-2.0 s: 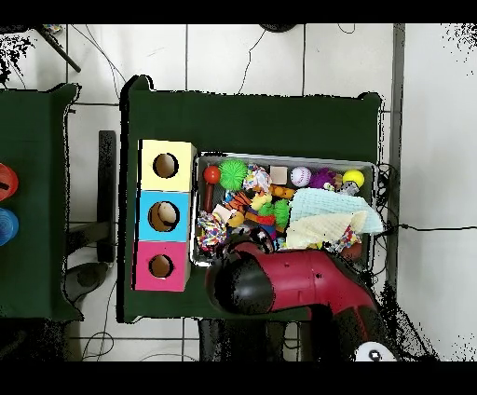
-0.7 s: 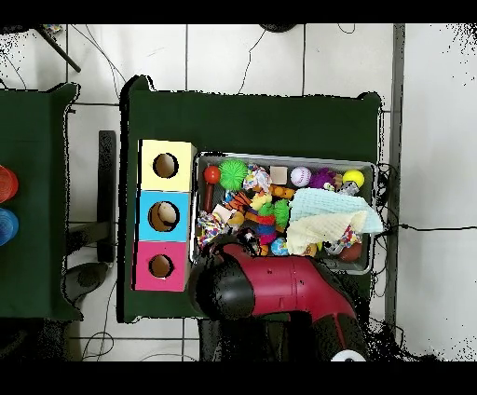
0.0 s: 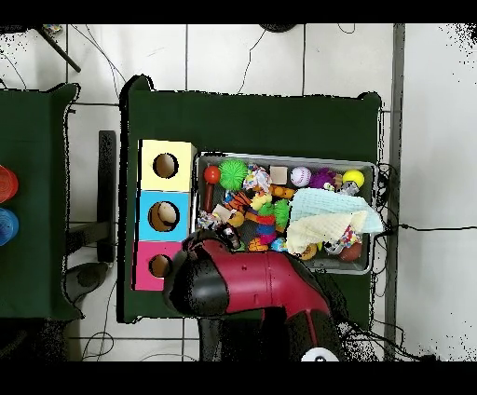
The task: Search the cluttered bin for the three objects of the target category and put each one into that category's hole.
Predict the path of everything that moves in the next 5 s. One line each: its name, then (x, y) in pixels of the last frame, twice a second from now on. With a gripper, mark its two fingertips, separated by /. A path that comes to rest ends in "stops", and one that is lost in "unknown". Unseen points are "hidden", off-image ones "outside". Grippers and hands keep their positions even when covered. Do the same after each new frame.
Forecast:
gray plush animal: (209, 223) (207, 218) (209, 208) (208, 205) (208, 203) (203, 204) (195, 206) (185, 209) (180, 211) stops
orange plastic bowl: (1, 184) (1, 184) (1, 184) (1, 184) (1, 184) (4, 178) (6, 175) hidden hidden hidden hidden
gripper: (215, 229)/(218, 228) (213, 220)/(216, 219) (212, 209)/(214, 208) (211, 205)/(214, 204) (211, 205)/(213, 204) (208, 206)/(211, 205) (198, 208)/(200, 207) (185, 210)/(188, 209) (180, 212)/(183, 210) stops

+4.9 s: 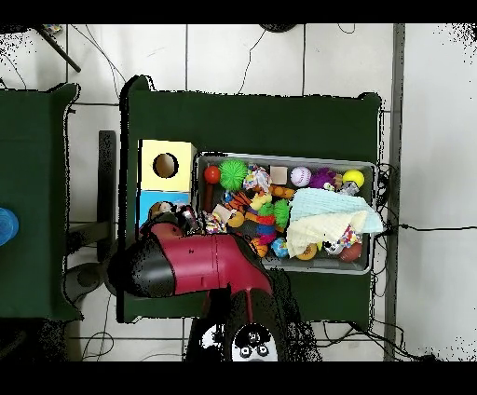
gray plush animal: (180, 211) (179, 212) (175, 212) (175, 213) (175, 214) (174, 214) (174, 213) (171, 213) (169, 214) (167, 216) (165, 218)
gripper: (180, 211)/(183, 210) (177, 213)/(180, 212) (175, 214)/(178, 213) (178, 215)/(181, 214) (178, 216)/(181, 215) (178, 217)/(180, 215) (177, 217)/(179, 216) (172, 218)/(174, 217) (169, 220)/(172, 218) (167, 222)/(169, 220) (166, 222)/(168, 220)

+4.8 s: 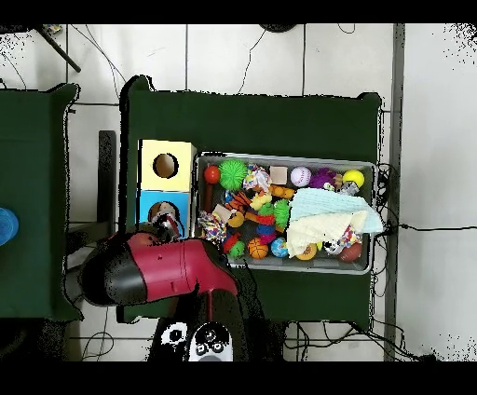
gripper: (166, 222)/(168, 220) (166, 222)/(168, 220) (166, 222)/(168, 220) (164, 219)/(167, 218) (163, 221)/(165, 219) (163, 221)/(166, 220) (163, 221)/(165, 220) (164, 222)/(166, 220) (161, 217)/(164, 215) (159, 214)/(162, 212) (153, 213)/(166, 205)

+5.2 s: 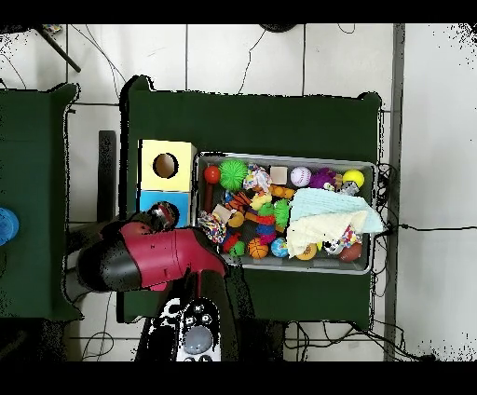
gripper: (153, 213)/(166, 204) (153, 212)/(167, 204) (157, 208)/(171, 200) (181, 201)/(196, 194) (212, 203)/(227, 198) (237, 205)/(254, 202) (270, 208)/(287, 207) (266, 207)/(282, 205) (243, 199)/(258, 196) (232, 202)/(246, 197) (226, 198)/(240, 194)

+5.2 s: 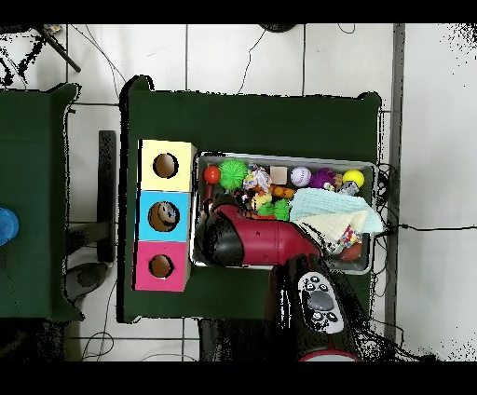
gripper: (226, 193)/(240, 189) (229, 191)/(243, 187) (235, 195)/(249, 191) (240, 195)/(253, 191) (238, 194)/(250, 189) (238, 195)/(250, 190) (237, 186)/(250, 182) (233, 180)/(247, 175) (228, 175)/(242, 171) (225, 178)/(239, 174) (227, 191)/(240, 187)

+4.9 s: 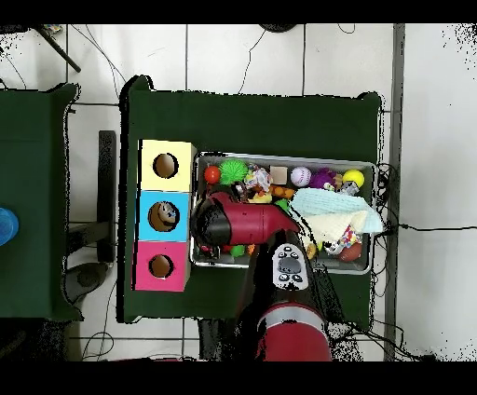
gripper: (225, 188)/(238, 183) (233, 196)/(245, 193) (235, 196)/(247, 193) (236, 193)/(249, 190) (240, 189)/(253, 186) (236, 189)/(249, 186) (228, 190)/(241, 186) (225, 188)/(236, 184) (227, 187)/(227, 187) (227, 186)/(227, 186) (231, 183)/(231, 183)

